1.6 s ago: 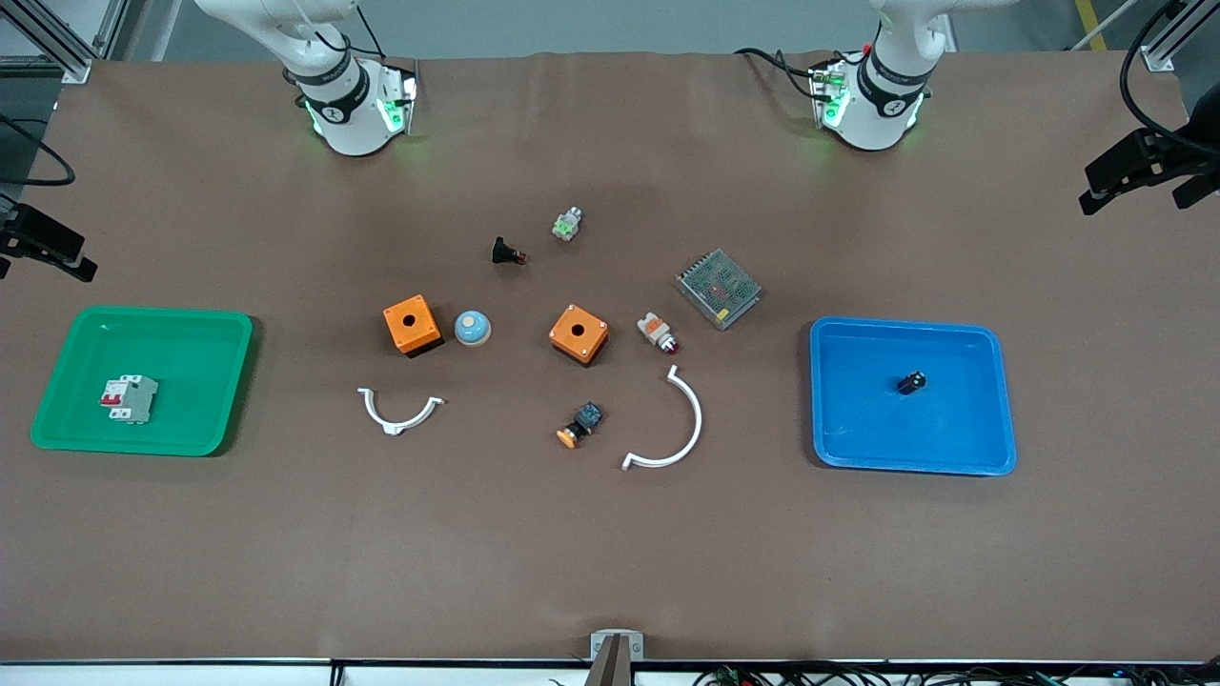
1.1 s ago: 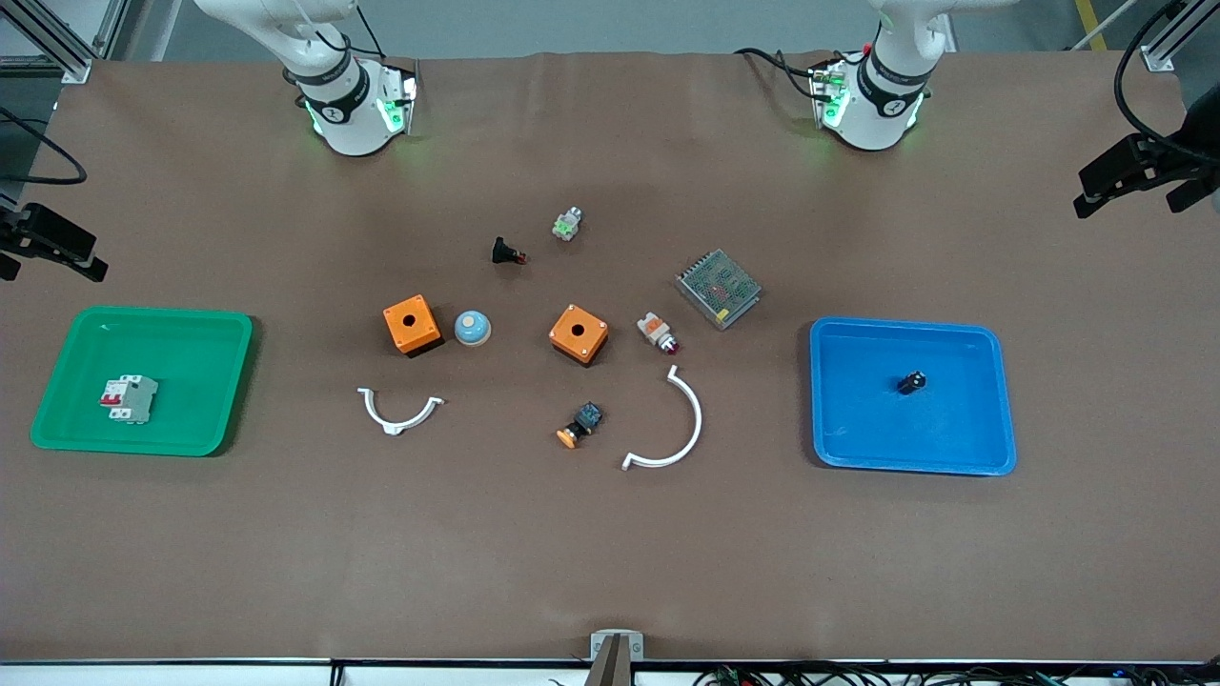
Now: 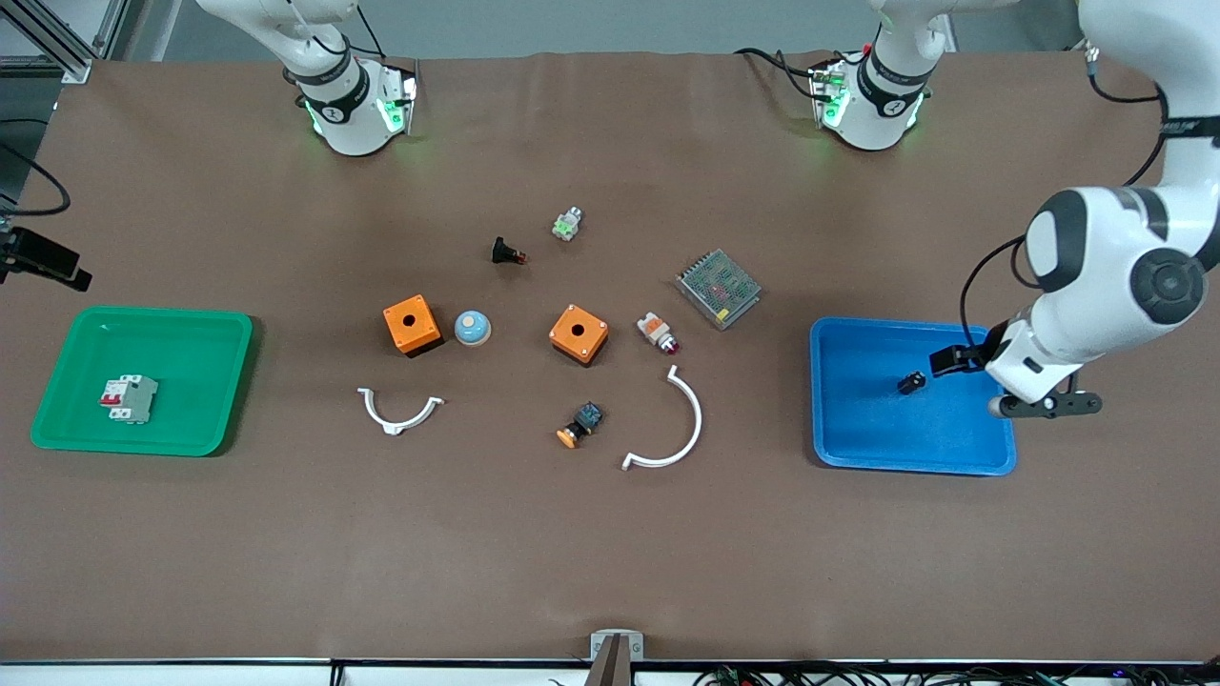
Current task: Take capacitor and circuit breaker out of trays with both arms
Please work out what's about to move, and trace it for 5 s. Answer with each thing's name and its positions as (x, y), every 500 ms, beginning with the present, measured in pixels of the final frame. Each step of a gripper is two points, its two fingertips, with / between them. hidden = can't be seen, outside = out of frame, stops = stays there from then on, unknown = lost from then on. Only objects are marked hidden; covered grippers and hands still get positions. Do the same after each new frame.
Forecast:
white circuit breaker: (128, 398) (128, 398) (128, 398) (128, 398) (128, 398) (128, 398) (128, 398) (123, 379) (197, 347) (313, 324) (429, 322)
small black capacitor: (911, 383) (911, 383) (911, 383) (911, 383) (911, 383) (879, 378) (798, 374) (713, 369) (690, 378) stops
robot's left gripper: (939, 371)/(995, 368) (913, 387)/(954, 385) (906, 385)/(937, 383) (901, 381)/(927, 380) (907, 386)/(925, 385) (883, 378)/(903, 376) (797, 376)/(817, 373) (714, 372)/(732, 366) (699, 386)/(715, 379) stops
robot's right gripper: (9, 277)/(86, 284) (8, 339)/(77, 341) (25, 380)/(86, 375) (71, 400)/(123, 394) (86, 404)/(135, 398) (103, 401)/(136, 398) (109, 401)/(131, 399) (99, 389)/(121, 387) (150, 342)/(175, 342) (296, 326)/(321, 329) (422, 325)/(444, 330)

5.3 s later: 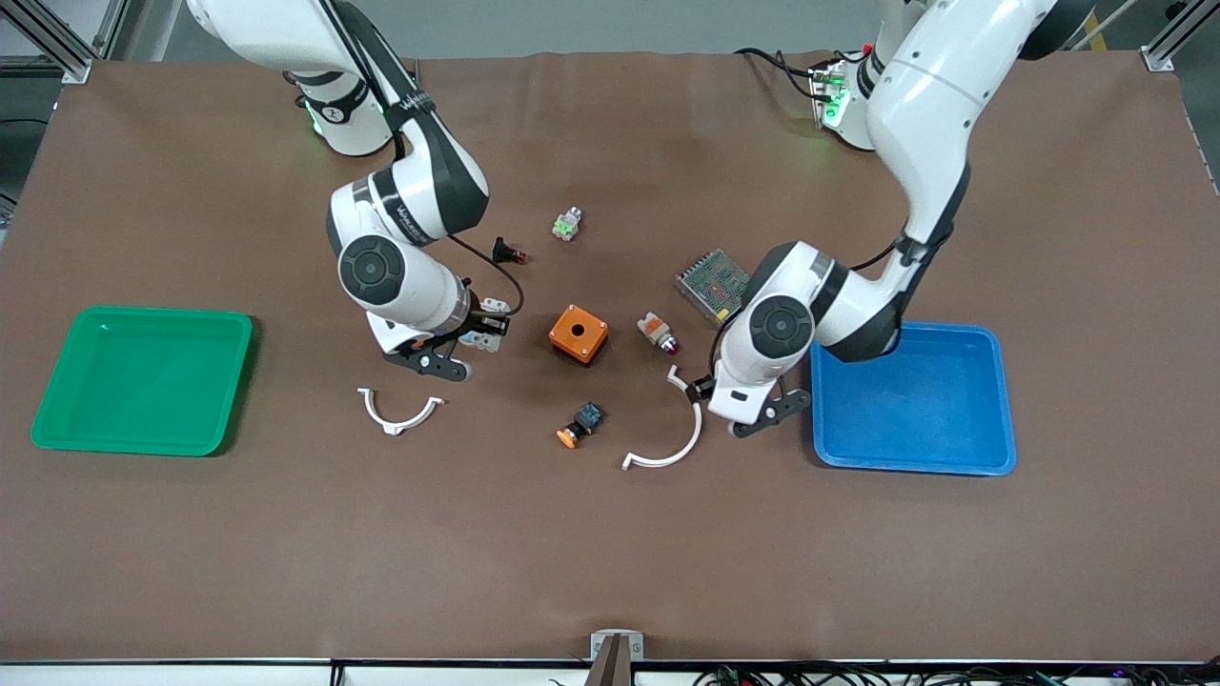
white circuit breaker: (484, 326) (494, 333) (503, 341) stops
robot's left gripper: (703, 394)/(744, 374) (800, 400)/(857, 377) (936, 362)/(1008, 346) (1041, 314)/(1125, 302) (1053, 279)/(1143, 267) (1048, 258)/(1134, 247) (1018, 253)/(1101, 246) (1015, 257)/(1097, 250) stops
robot's right gripper: (472, 323)/(494, 329) (489, 340)/(509, 345) (493, 342)/(515, 348) (453, 305)/(502, 319) (311, 245)/(367, 263) (167, 239)/(230, 246) (74, 231)/(148, 233) (74, 245)/(150, 247) (77, 254)/(152, 256) stops

